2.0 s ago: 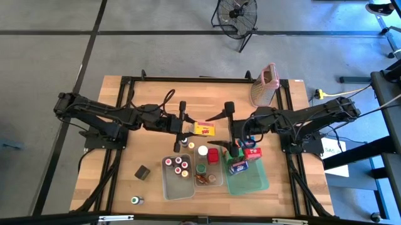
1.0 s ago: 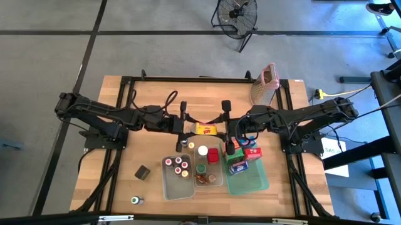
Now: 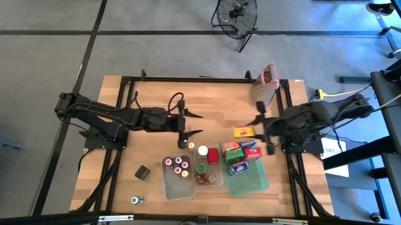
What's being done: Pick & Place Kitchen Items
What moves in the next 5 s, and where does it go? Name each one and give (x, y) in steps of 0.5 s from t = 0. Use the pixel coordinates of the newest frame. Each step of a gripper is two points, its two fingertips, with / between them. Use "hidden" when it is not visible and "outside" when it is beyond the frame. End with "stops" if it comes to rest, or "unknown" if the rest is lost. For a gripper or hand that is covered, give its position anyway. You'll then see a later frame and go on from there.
yellow box: (244, 132) (271, 144) (277, 168) (271, 177) (264, 170) (260, 165) (258, 165) (258, 164) (257, 163) (255, 163) (253, 164)
robot's right gripper: (241, 137)/(240, 130) (268, 149)/(265, 142) (276, 172)/(271, 167) (269, 176)/(265, 170) (263, 171)/(261, 164) (259, 166)/(258, 160) (257, 166)/(256, 160) (257, 166)/(255, 160) (256, 165)/(255, 159) (254, 164)/(253, 158) (252, 165)/(250, 159)

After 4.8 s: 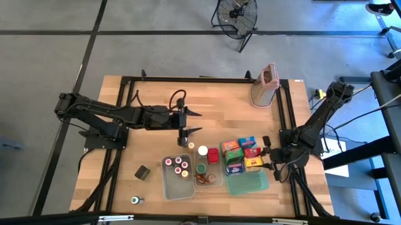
robot's left gripper: (202, 116)/(203, 128) (202, 116)/(202, 128) (202, 116)/(202, 128) (202, 116)/(202, 128) (202, 116)/(202, 128) (201, 117)/(202, 128) (201, 117)/(201, 129) (199, 119)/(200, 130) (200, 119)/(199, 133) (200, 126)/(198, 142) (186, 137)/(184, 153)
robot's right gripper: (253, 165)/(251, 159) (251, 165)/(250, 159) (249, 163)/(248, 158) (247, 163)/(246, 157) (248, 164)/(246, 156) (248, 165)/(245, 153) (248, 165)/(246, 153) (250, 165)/(247, 152) (248, 160)/(247, 147) stops

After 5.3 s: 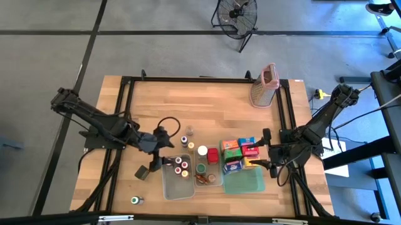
robot's left gripper: (175, 147)/(175, 162) (154, 152)/(160, 163) (140, 162)/(149, 171) (137, 168)/(148, 176) (139, 170)/(149, 178) (139, 171)/(148, 178) (143, 173)/(146, 177) (145, 163)/(148, 167) (183, 139)/(184, 144) (199, 139)/(198, 144) (203, 139)/(201, 144)

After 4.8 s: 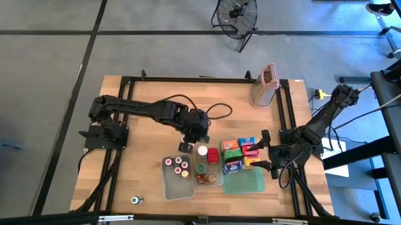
robot's left gripper: (201, 134)/(199, 139) (203, 150)/(201, 155) (205, 151)/(203, 156) (206, 153)/(203, 158) (206, 156)/(203, 160) stops

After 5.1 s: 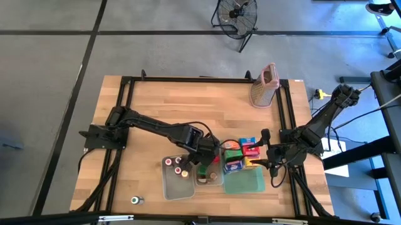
robot's left gripper: (206, 155)/(201, 160) (211, 148)/(207, 153) (214, 128)/(211, 133) (213, 133)/(210, 138) (209, 157)/(205, 163) (203, 155)/(200, 160) (206, 155)/(203, 160) (205, 157)/(202, 162) (204, 159)/(200, 164) (206, 158)/(202, 163) (208, 157)/(204, 162)
robot's right gripper: (250, 161)/(247, 148) (258, 161)/(255, 149) (266, 157)/(262, 144) (268, 155)/(264, 142) (268, 154)/(264, 142) (266, 159)/(262, 146) (262, 163)/(259, 150) stops

